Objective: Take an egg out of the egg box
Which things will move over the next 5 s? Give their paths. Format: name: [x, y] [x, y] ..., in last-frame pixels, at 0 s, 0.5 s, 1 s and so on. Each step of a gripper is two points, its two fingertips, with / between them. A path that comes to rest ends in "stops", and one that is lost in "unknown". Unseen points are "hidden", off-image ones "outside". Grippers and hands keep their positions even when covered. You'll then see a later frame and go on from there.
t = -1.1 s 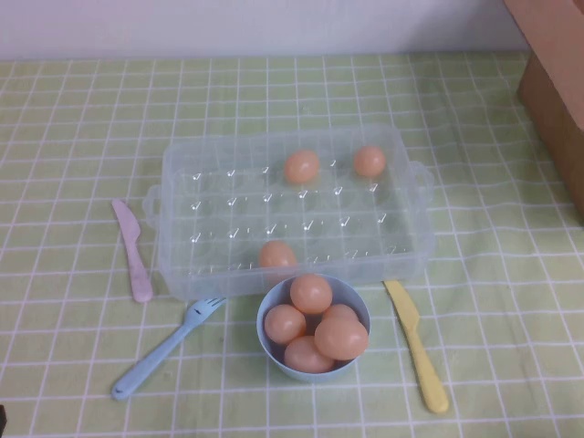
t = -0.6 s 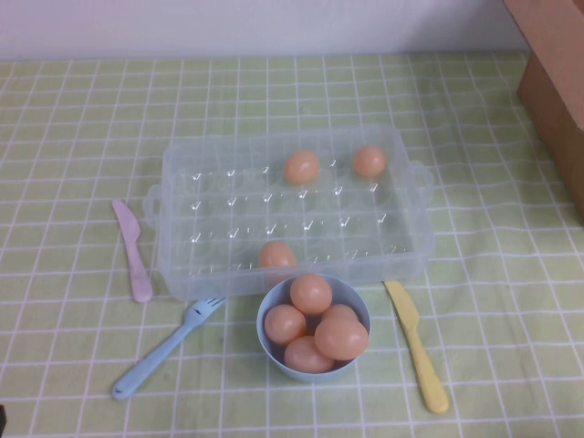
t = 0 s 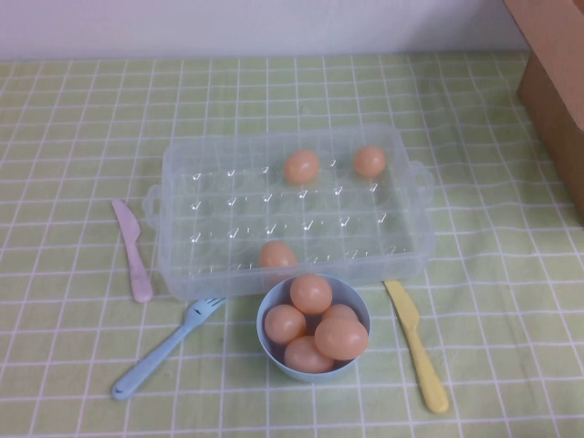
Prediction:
brown egg: [277, 261] [277, 261] [277, 261] [277, 261] [277, 261] [277, 261] [277, 261] [276, 262] [274, 262] [273, 263] [274, 224]
brown egg: [370, 162] [370, 162] [370, 162] [370, 162] [370, 162] [370, 160] [370, 159] [372, 161] [375, 166] [378, 171] [379, 175]
blue bowl of eggs: [313, 328] [313, 328] [313, 328] [313, 328] [313, 328] [313, 328] [313, 328] [313, 331] [313, 337] [314, 343] [314, 345]
yellow plastic knife: [417, 347] [417, 347] [417, 347] [417, 347] [417, 347] [417, 347] [417, 347] [418, 351] [419, 359] [421, 367] [422, 370]
robot's left gripper: outside outside outside [73, 220]/[73, 220] [183, 188]/[183, 188] [251, 225]/[251, 225] [258, 222]/[290, 246] [260, 242]/[302, 264] [265, 237]/[307, 256] [256, 264]/[295, 283] [283, 197]/[312, 211]

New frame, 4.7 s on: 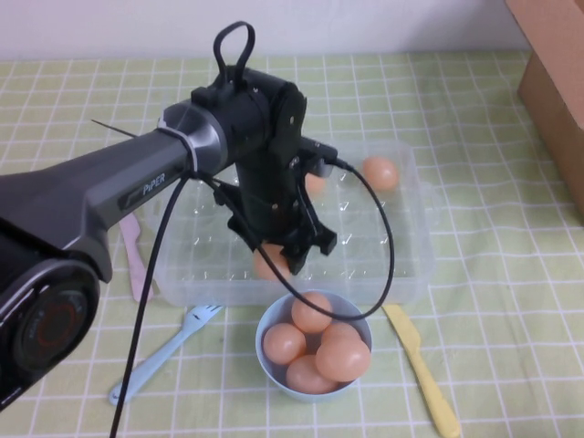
brown egg: [272, 264] [275, 197] [290, 224] [313, 313] [311, 315] [308, 331] [307, 337] stops
robot's left gripper: [266, 253]/[295, 266] [285, 158]/[315, 174] [311, 256]/[342, 286] [317, 282]/[344, 310] [311, 285]/[336, 313] [316, 287]/[345, 318] [316, 220]/[344, 247] [178, 204]/[179, 205] [48, 270]/[48, 270] [16, 313]/[16, 313] [17, 372]/[17, 372]

